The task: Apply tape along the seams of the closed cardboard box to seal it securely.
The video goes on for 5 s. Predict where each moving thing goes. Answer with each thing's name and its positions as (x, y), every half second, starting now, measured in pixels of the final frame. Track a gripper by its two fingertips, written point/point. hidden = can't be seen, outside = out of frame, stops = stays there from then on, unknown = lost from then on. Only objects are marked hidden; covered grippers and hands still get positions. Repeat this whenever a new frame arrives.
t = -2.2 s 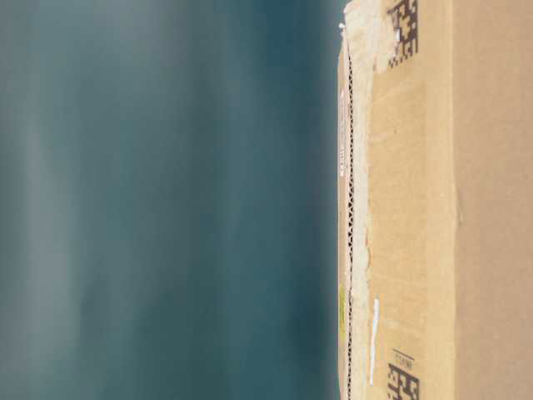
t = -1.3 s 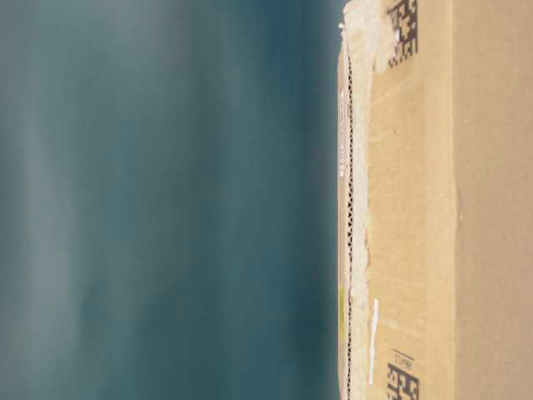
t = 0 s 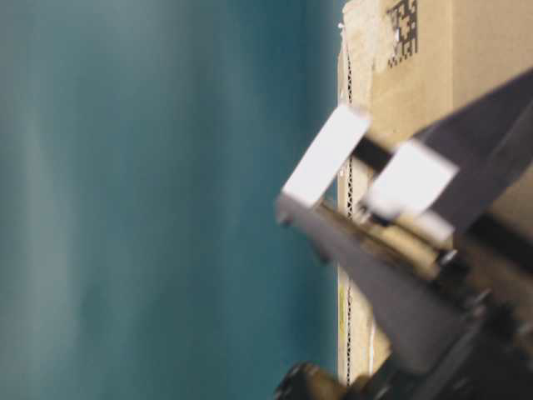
strip of brown tape: hidden hidden hidden hidden hidden (256, 149) (281, 181) (324, 209) (343, 212) stops
left gripper: (531, 57)/(531, 167) (531, 63)/(531, 88) (531, 45)/(531, 51) (421, 80)/(423, 85) (277, 134)/(284, 137) (199, 175)/(207, 178) (233, 211)/(241, 213) (280, 247)/(287, 249) (304, 253)/(312, 256) (307, 254)/(314, 258) (310, 256)/(317, 260)

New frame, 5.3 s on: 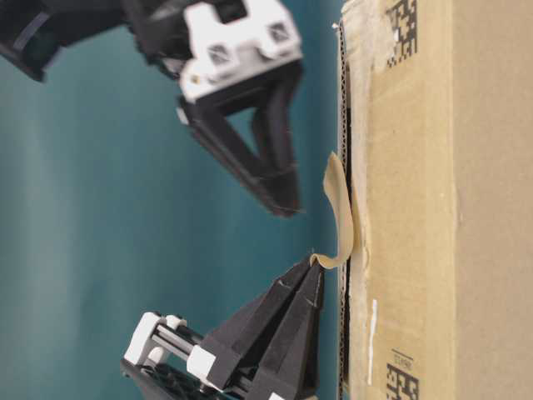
strip of brown tape: (342, 215) (348, 221) (353, 228) (358, 236) (360, 242) (360, 246) (360, 250) (359, 252) (357, 252) (357, 252) (362, 252)
left gripper: (312, 258)/(319, 262) (322, 261)/(329, 264) (332, 264)/(339, 267) (326, 258)/(357, 281) (320, 258)/(365, 296) (319, 268)/(362, 307) (317, 278)/(359, 318) (282, 287)/(330, 324) (255, 280)/(280, 298) (296, 261)/(306, 267) (351, 256)/(360, 261)
right gripper: (293, 214)/(281, 213) (321, 216)/(309, 214) (350, 217)/(336, 215) (364, 216)/(350, 214) (365, 215)/(351, 213) (365, 216)/(351, 213) (364, 216)/(350, 213) (334, 207)/(322, 205) (288, 214)/(279, 215) (302, 237)/(293, 238) (346, 243)/(338, 245)

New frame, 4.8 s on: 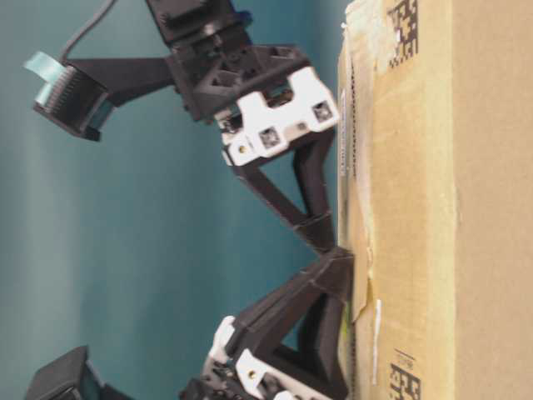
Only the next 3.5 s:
strip of brown tape: (358, 252) (368, 252) (364, 252) (359, 252) (368, 252) (379, 251) (376, 250) (362, 250)
left gripper: (341, 248)/(351, 254) (363, 265)/(372, 270) (330, 270)/(339, 275) (305, 263)/(316, 269) (368, 244)/(379, 249) (389, 278)/(402, 283) (372, 303)/(385, 309) (291, 310)/(303, 315)
right gripper: (332, 251)/(324, 252) (365, 232)/(357, 235) (338, 213)/(329, 216) (310, 209)/(301, 211) (352, 251)/(342, 253) (390, 234)/(380, 237) (360, 187)/(350, 189) (227, 154)/(217, 157)

